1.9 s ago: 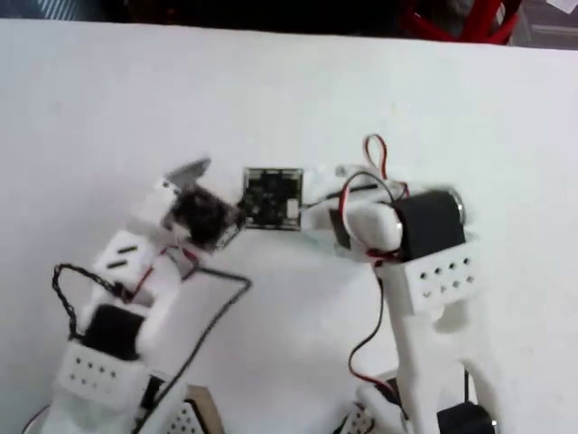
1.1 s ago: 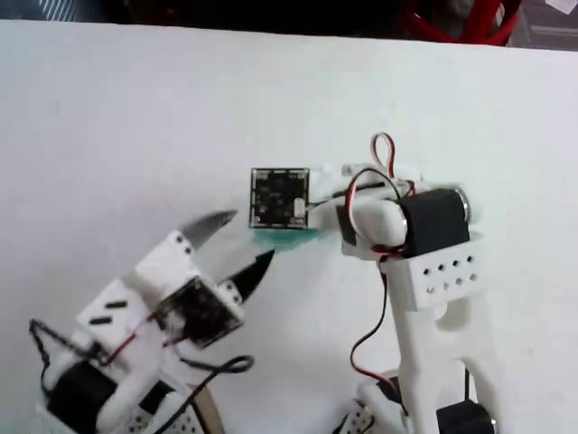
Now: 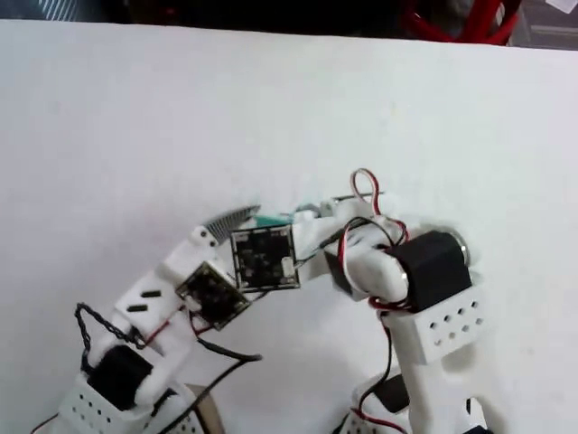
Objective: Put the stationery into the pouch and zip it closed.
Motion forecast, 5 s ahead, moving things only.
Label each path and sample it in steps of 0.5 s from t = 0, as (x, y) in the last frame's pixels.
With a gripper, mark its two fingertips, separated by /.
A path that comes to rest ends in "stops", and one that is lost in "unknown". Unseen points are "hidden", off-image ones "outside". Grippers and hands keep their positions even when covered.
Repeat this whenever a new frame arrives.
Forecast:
clear pouch with teal zipper: (312, 226) (307, 220) (303, 213) (299, 208) (298, 205) (297, 200) (295, 197) (294, 195) (292, 192) (291, 189) (290, 185)
left gripper: (261, 205)/(275, 221) (262, 209)/(275, 221) (262, 212)/(274, 221) (263, 215)/(273, 222) (263, 215)/(273, 222) (258, 212)/(269, 217) (258, 207)/(271, 212) (258, 202)/(272, 207) (257, 198)/(274, 203) stops
right gripper: (307, 222)/(305, 210) (303, 224)/(316, 187) (298, 226)/(327, 164) (294, 216)/(334, 145) (294, 167)/(325, 145) (295, 162)/(305, 153) (296, 157)/(305, 149) (297, 152)/(305, 145) (299, 146)/(306, 140) (301, 136)/(308, 130) (304, 126)/(311, 120)

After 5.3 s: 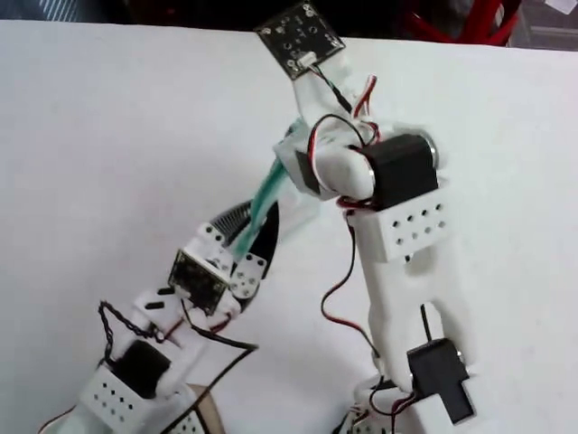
clear pouch with teal zipper: (290, 184) (284, 179) (278, 177) (271, 174) (265, 172) (198, 131) (188, 104) (260, 215) (266, 255) stops
left gripper: (258, 198)/(276, 201) (252, 195)/(272, 196) (242, 191)/(262, 191) (232, 187)/(253, 186) (222, 183)/(243, 181) (182, 130)/(198, 135) (197, 100)/(208, 116) (331, 208)/(325, 220) (328, 235)/(358, 250) (173, 156)/(193, 152) (85, 163)/(94, 164)
right gripper: (305, 119)/(312, 114) (301, 110)/(308, 105) (312, 116)/(338, 105) (323, 122)/(368, 105) (334, 128)/(397, 105) (371, 175)/(403, 164) (398, 210)/(406, 209) (407, 207)/(415, 206) (409, 208)/(417, 207) (410, 207)/(418, 206) (366, 222)/(375, 219)

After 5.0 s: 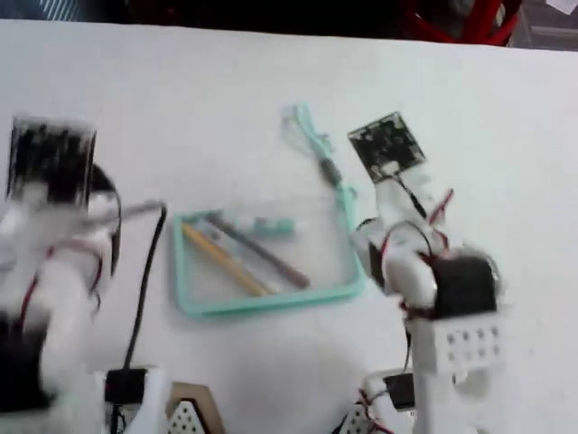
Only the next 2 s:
left gripper: (85, 163)/(94, 164) (107, 196)/(113, 196) (141, 222)/(147, 222) (150, 271)/(157, 272) (152, 283)/(158, 284)
right gripper: (366, 222)/(375, 219) (419, 241)/(427, 240) (414, 240)/(421, 241) (383, 299)/(391, 297) (382, 300)/(390, 298)

